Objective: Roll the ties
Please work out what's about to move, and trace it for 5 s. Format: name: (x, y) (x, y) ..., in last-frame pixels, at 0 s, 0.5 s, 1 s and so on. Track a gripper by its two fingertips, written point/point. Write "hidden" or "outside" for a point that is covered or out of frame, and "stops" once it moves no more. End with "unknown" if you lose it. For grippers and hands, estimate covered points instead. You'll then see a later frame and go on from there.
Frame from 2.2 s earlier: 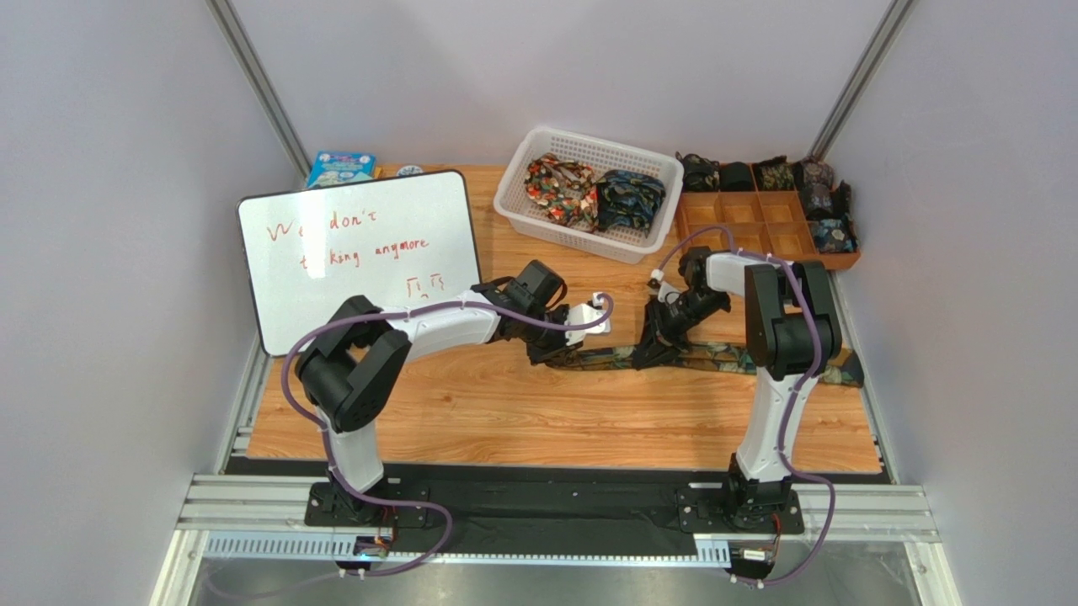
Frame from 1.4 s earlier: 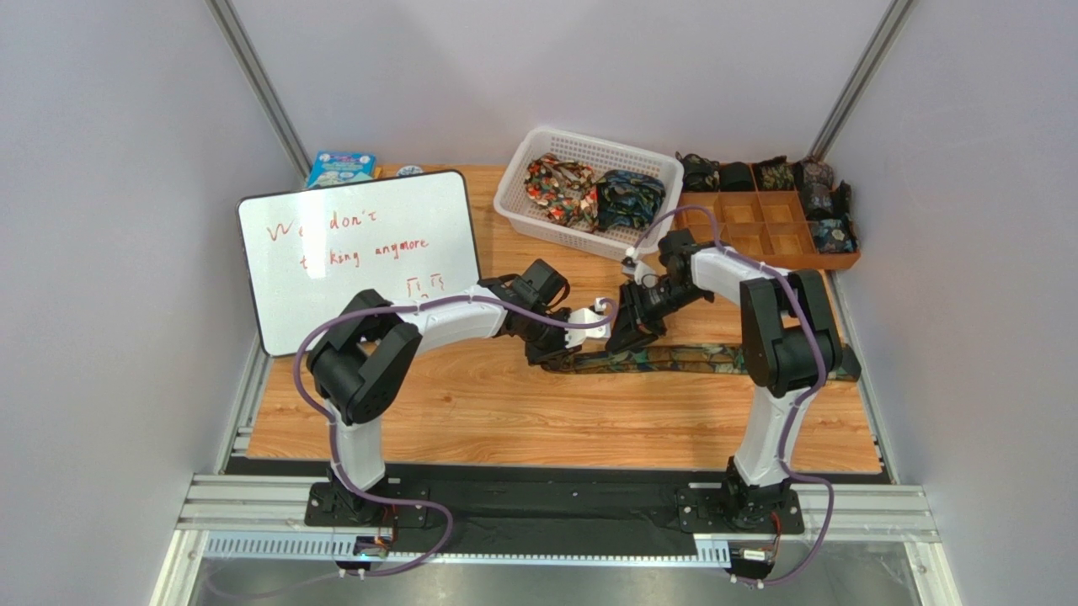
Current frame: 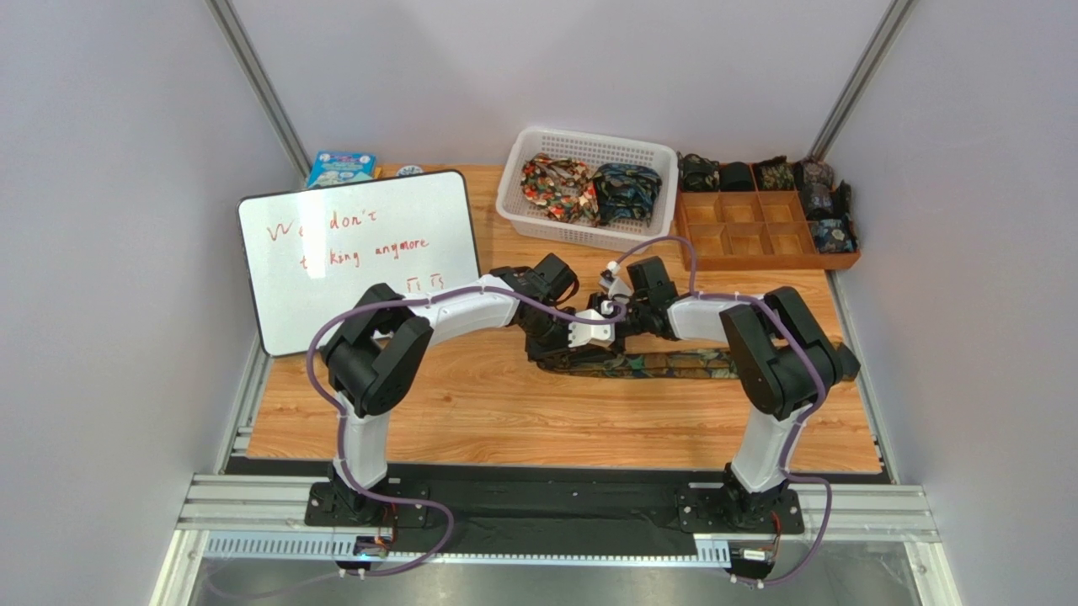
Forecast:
robot's left gripper: (555, 360)/(555, 365) (553, 361)/(553, 366) (556, 351)/(555, 372) (553, 333)/(554, 372) (572, 346)/(572, 375) (572, 360)/(572, 368) (568, 352)/(567, 360) (567, 364)/(566, 372) (567, 364)/(566, 372) (567, 357)/(564, 380) (571, 346)/(572, 378)
robot's right gripper: (561, 351)/(568, 357) (559, 358)/(561, 360) (565, 360)/(565, 360) (579, 364)/(579, 364) (580, 365)/(580, 365) (591, 364)/(591, 364) (593, 369)/(593, 369) (590, 363)/(595, 366) (577, 353)/(585, 359) (582, 362)/(582, 362) (589, 365)/(589, 365)

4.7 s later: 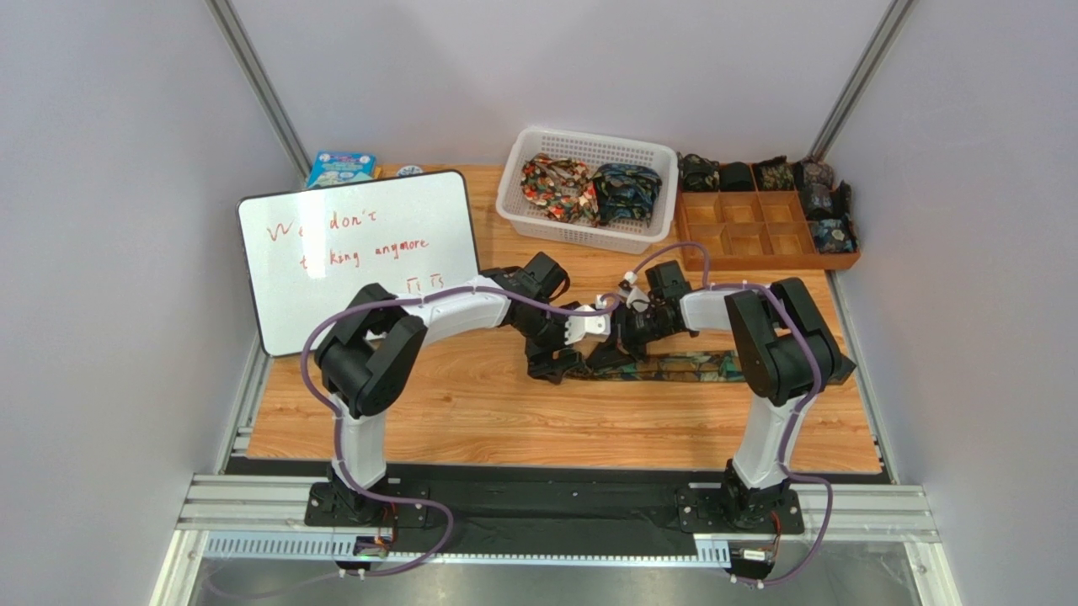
robot's left gripper: (561, 350)/(560, 383) (574, 361)/(575, 372) (573, 363)/(574, 369) (573, 361)/(573, 369) (568, 349)/(569, 378) (580, 340)/(583, 378) (602, 354)/(602, 376) (590, 359)/(590, 367) (584, 361)/(584, 369) (573, 350)/(571, 375) (588, 347)/(588, 377)
robot's right gripper: (589, 365)/(589, 365) (589, 364)/(590, 364) (592, 350)/(599, 354) (584, 365)/(584, 365) (599, 363)/(599, 363) (610, 370)/(610, 370) (609, 371)/(609, 371) (610, 354)/(618, 361) (590, 356)/(594, 359) (608, 361)/(608, 361) (616, 366)/(616, 366)

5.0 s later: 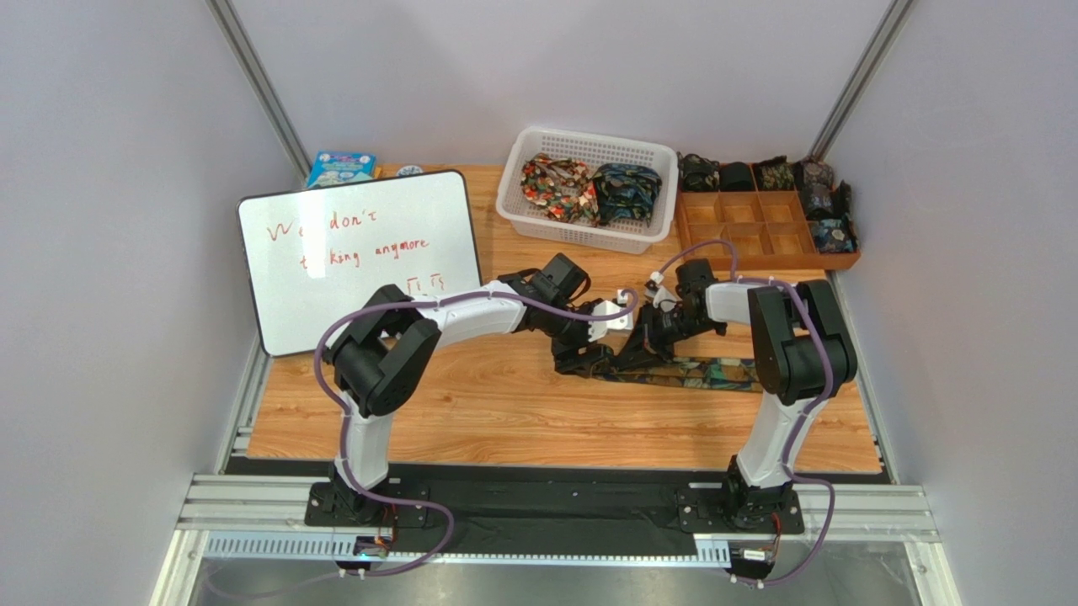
robot's left gripper: (591, 347)/(590, 377) (594, 363)/(593, 370) (589, 362)/(589, 369) (575, 347)/(576, 376) (598, 335)/(600, 375) (611, 353)/(611, 385) (597, 366)/(596, 372) (592, 365)/(591, 372) (584, 354)/(582, 382) (600, 346)/(598, 380) (605, 367)/(604, 377)

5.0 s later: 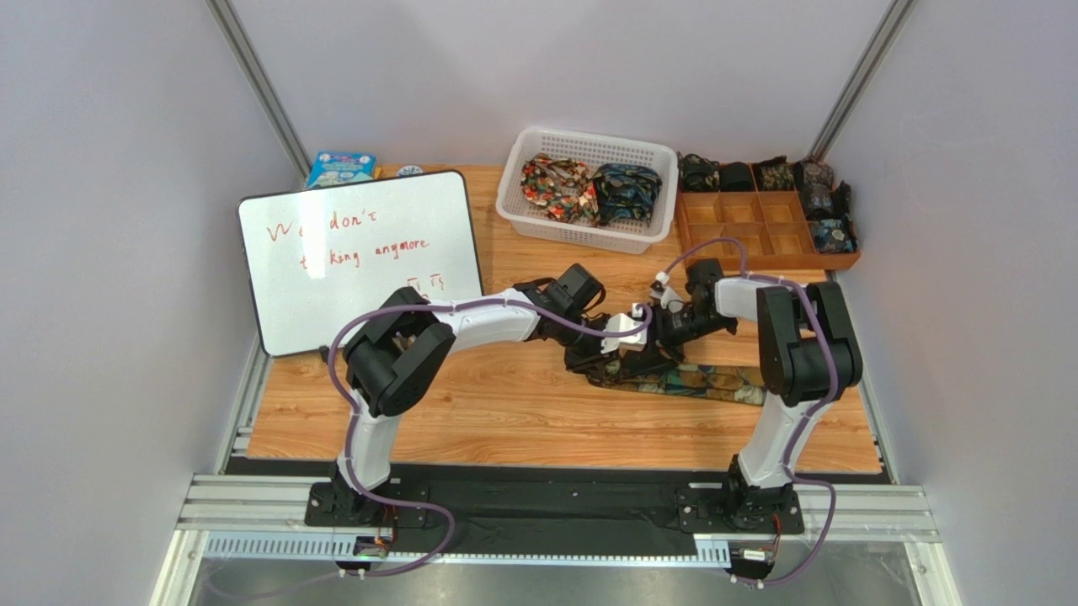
green and brown patterned tie: (689, 380) (680, 380) (681, 380) (682, 379) (678, 380) (669, 380) (665, 379) (664, 379) (662, 379) (666, 381) (665, 387)
robot's left gripper: (604, 367)/(603, 377) (595, 364)/(594, 375) (588, 349)/(584, 384) (604, 342)/(606, 380) (601, 364)/(601, 374) (593, 362)/(593, 372) (588, 358)/(588, 374) (587, 361)/(586, 372) (586, 358)/(585, 378) (594, 345)/(593, 383) (601, 367)/(600, 380)
robot's right gripper: (621, 364)/(630, 371) (608, 362)/(616, 367) (622, 368)/(622, 368) (628, 372)/(628, 372) (618, 368)/(624, 373) (610, 362)/(622, 371) (620, 371)/(620, 371) (609, 354)/(620, 364) (602, 364)/(602, 364) (618, 376)/(618, 376) (619, 369)/(629, 378)

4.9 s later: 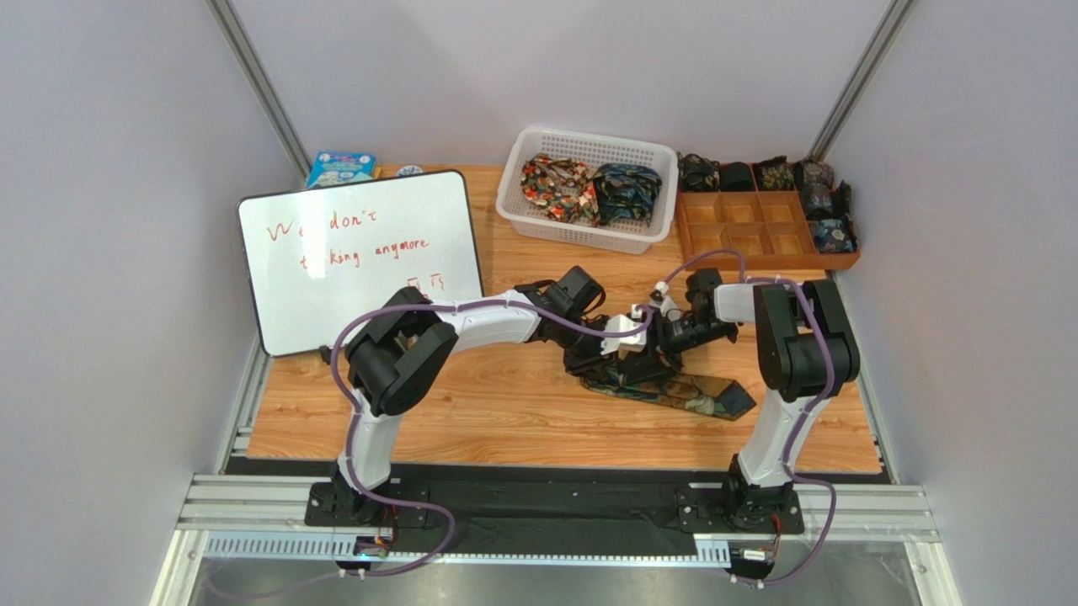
green and brown patterned tie: (665, 387) (663, 387) (663, 387) (666, 390) (660, 386) (649, 374) stops
robot's left gripper: (601, 367)/(601, 380) (598, 365)/(597, 378) (594, 357)/(593, 383) (598, 349)/(598, 384) (606, 367)/(606, 378) (588, 350)/(588, 360) (589, 351)/(589, 361) (593, 344)/(593, 370) (603, 340)/(603, 377) (620, 346)/(618, 377) (613, 354)/(613, 362)
robot's right gripper: (619, 370)/(627, 379) (611, 362)/(621, 370) (614, 368)/(614, 368) (628, 380)/(628, 380) (621, 377)/(621, 377) (614, 339)/(629, 350) (606, 354)/(609, 356) (624, 364)/(624, 364) (635, 373)/(635, 373) (634, 373)/(634, 373) (642, 362)/(644, 364)

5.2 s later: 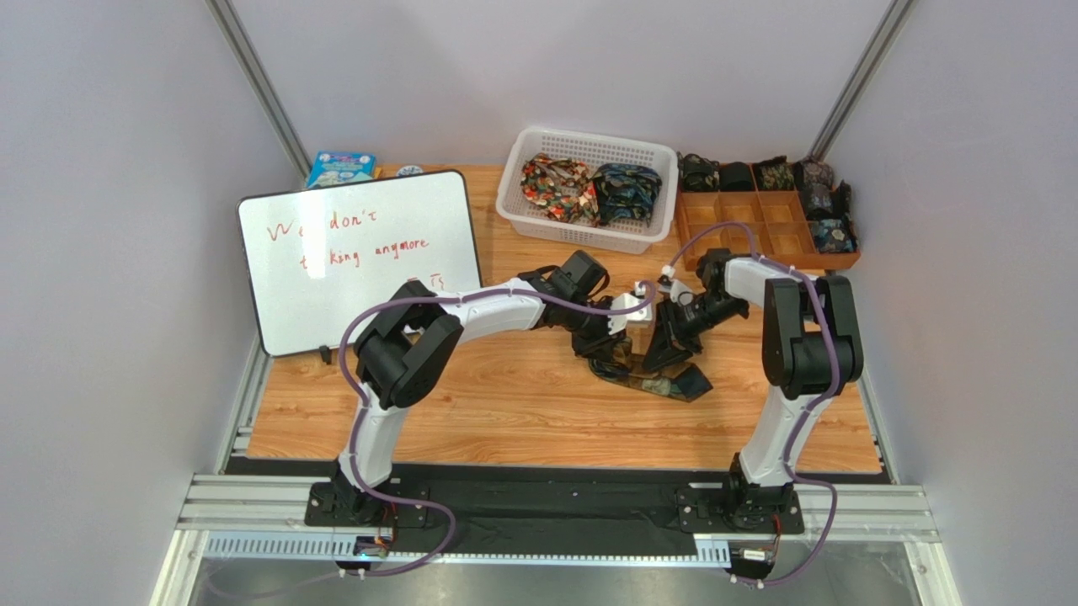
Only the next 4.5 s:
robot's left gripper: (610, 352)/(610, 360) (606, 351)/(606, 358) (595, 357)/(594, 365) (593, 355)/(592, 363) (593, 355)/(592, 364) (593, 339)/(589, 374) (605, 338)/(606, 375) (613, 358)/(613, 364) stops
robot's right gripper: (643, 367)/(645, 369) (641, 376)/(642, 378) (638, 372)/(640, 373) (622, 342)/(631, 348) (613, 354)/(613, 354) (628, 360)/(628, 360) (633, 365)/(633, 365) (632, 353)/(638, 356) (636, 347)/(649, 357) (642, 367)/(642, 367)

